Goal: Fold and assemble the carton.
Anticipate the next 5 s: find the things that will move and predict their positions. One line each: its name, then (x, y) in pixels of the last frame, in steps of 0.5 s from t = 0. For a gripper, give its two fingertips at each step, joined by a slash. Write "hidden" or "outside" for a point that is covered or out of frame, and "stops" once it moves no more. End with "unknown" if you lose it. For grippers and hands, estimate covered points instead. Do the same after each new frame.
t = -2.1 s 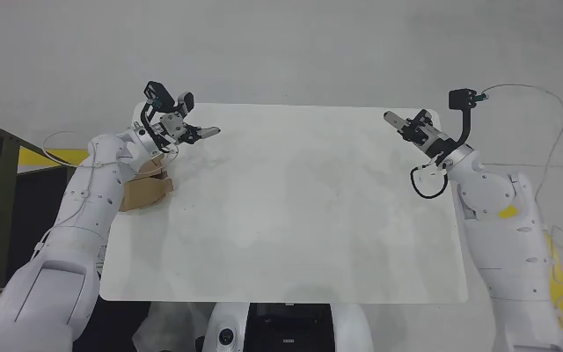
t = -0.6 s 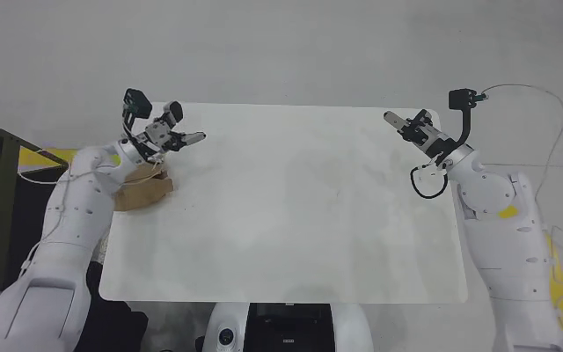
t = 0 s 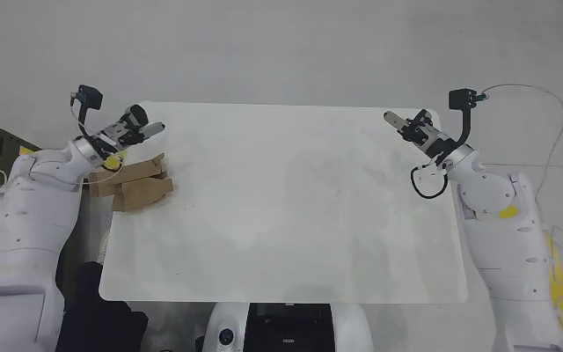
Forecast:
brown cardboard carton: (136, 183) (136, 183) (136, 183) (136, 183) (136, 183) (136, 183) (136, 183) (137, 182) (137, 180) (143, 159) (166, 137)
robot's left gripper: (144, 110)/(163, 126) (139, 113)/(157, 127) (140, 124)/(157, 135) (111, 149)/(123, 150) (79, 163)/(92, 157) (66, 179)/(86, 165) (83, 188)/(107, 171) (87, 189)/(106, 174) (99, 177)/(99, 177) (97, 151)/(97, 150) (127, 121)/(127, 121)

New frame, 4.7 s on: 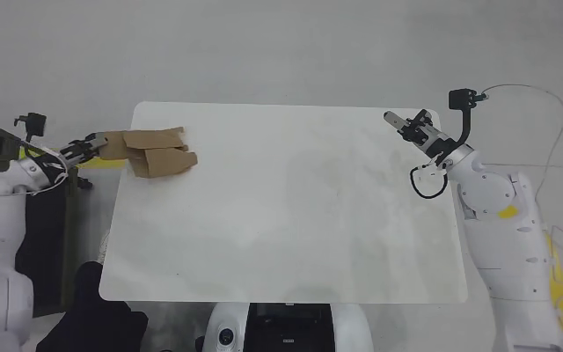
brown cardboard carton: (152, 150) (175, 128) (217, 110) (266, 127) (290, 144) (294, 150) (296, 151) (301, 153) (303, 147) (298, 143) (299, 138)
robot's left gripper: (106, 138)/(106, 138) (135, 108)/(135, 108) (183, 83)/(183, 83) (236, 88)/(236, 88) (262, 116)/(262, 116) (262, 117)/(262, 118) (263, 118)/(263, 118) (268, 118)/(268, 118) (268, 109)/(268, 109) (262, 104)/(261, 104) (256, 100)/(256, 100)
robot's right gripper: (385, 115)/(411, 114) (385, 115)/(411, 114) (385, 115)/(411, 114) (385, 115)/(411, 114) (385, 115)/(411, 114) (385, 115)/(411, 114) (383, 119)/(409, 119) (345, 159)/(353, 148) (331, 175)/(324, 160) (320, 170)/(314, 162) (316, 165)/(316, 164)

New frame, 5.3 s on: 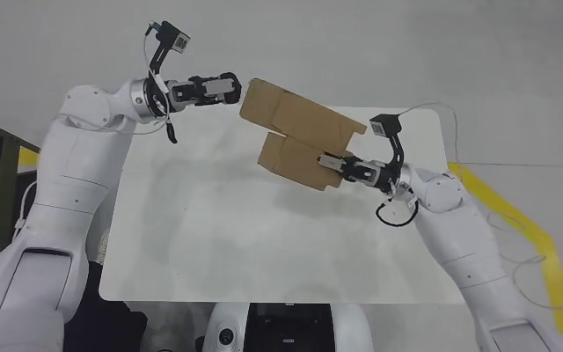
brown cardboard carton: (299, 135) (312, 117) (315, 110) (318, 102) (310, 102) (301, 103) (298, 100) (291, 93) (287, 119) (291, 159) (296, 187)
robot's left gripper: (241, 87)/(233, 85) (236, 98)/(235, 101) (246, 108)/(250, 113) (249, 110)/(253, 111) (271, 129)/(277, 123) (274, 126)/(281, 116) (280, 117)/(281, 113) (277, 107)/(277, 107) (270, 125)/(270, 125) (271, 169)/(272, 169) (279, 185)/(279, 185)
robot's right gripper: (318, 158)/(318, 158) (324, 140)/(324, 140) (324, 133)/(324, 133) (325, 129)/(325, 130) (315, 124)/(315, 124) (302, 125)/(302, 125) (299, 124)/(299, 125) (311, 115)/(305, 128) (360, 117)/(345, 135) (346, 155)/(334, 162) (328, 171)/(318, 174)

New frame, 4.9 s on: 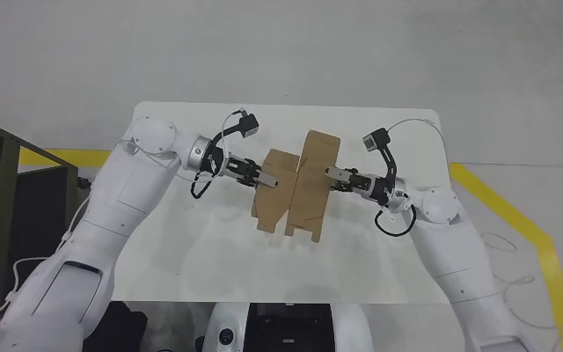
brown cardboard carton: (296, 187) (297, 187) (304, 174) (316, 134) (314, 128) (312, 128) (308, 135) (301, 145) (294, 155) (297, 161) (302, 166)
robot's left gripper: (278, 184)/(278, 184) (280, 185)/(280, 185) (278, 163)/(281, 158) (264, 130)/(261, 103) (271, 129)/(275, 107) (277, 126)/(281, 110) (282, 116)/(282, 116) (269, 109)/(269, 109) (269, 133)/(269, 133) (273, 136)/(273, 136) (279, 146)/(279, 145)
robot's right gripper: (329, 171)/(319, 174) (317, 173)/(314, 174) (322, 162)/(322, 162) (341, 126)/(341, 126) (329, 128)/(329, 128) (327, 129)/(327, 129) (326, 130)/(326, 130) (347, 134)/(334, 148) (350, 169)/(344, 176) (353, 166)/(344, 174) (348, 163)/(336, 171)

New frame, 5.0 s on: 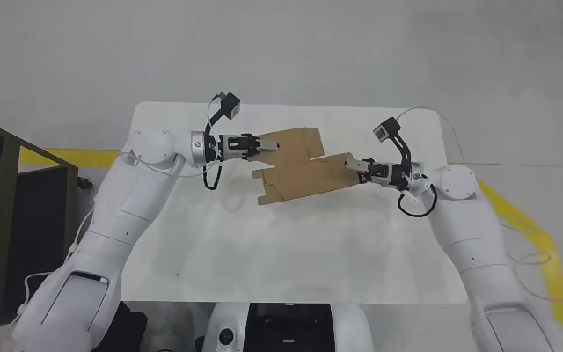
robot's left gripper: (279, 146)/(279, 145) (283, 147)/(283, 147) (283, 146)/(283, 146) (283, 147)/(283, 147) (282, 146)/(283, 145) (266, 149)/(271, 134) (266, 147)/(266, 132) (274, 146)/(278, 133) (270, 144)/(279, 133) (268, 144)/(278, 134) (274, 143)/(281, 137)
robot's right gripper: (348, 163)/(336, 171) (342, 168)/(328, 175) (339, 170)/(327, 175) (325, 175)/(323, 176) (325, 176)/(324, 176) (329, 173)/(329, 173) (327, 174)/(327, 174) stops

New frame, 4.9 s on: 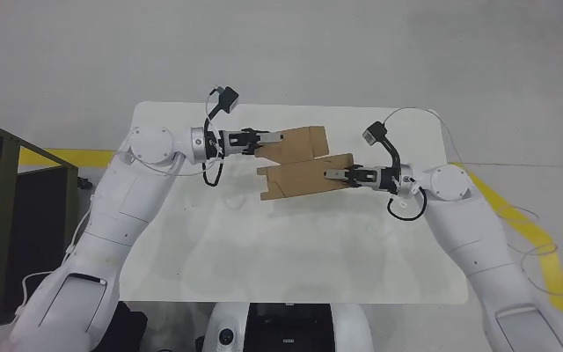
brown cardboard carton: (303, 164) (303, 163) (303, 162) (303, 162) (296, 161) (294, 168) (296, 174) (300, 176) (304, 175) stops
robot's left gripper: (274, 143)/(282, 136) (274, 145)/(282, 140) (277, 147)/(282, 144) (279, 145)/(280, 145) (278, 143)/(279, 143) (283, 152)/(283, 152) (287, 162)/(287, 162) (288, 162)/(288, 162) (287, 163)/(287, 163) (287, 163)/(287, 163) (280, 163)/(284, 159)
robot's right gripper: (324, 173)/(324, 173) (324, 172)/(324, 172) (324, 172)/(324, 173) (323, 173)/(323, 173) (338, 158)/(338, 162) (347, 170)/(330, 164) (327, 165)/(312, 164) (321, 165)/(305, 166) (309, 166)/(302, 167) stops

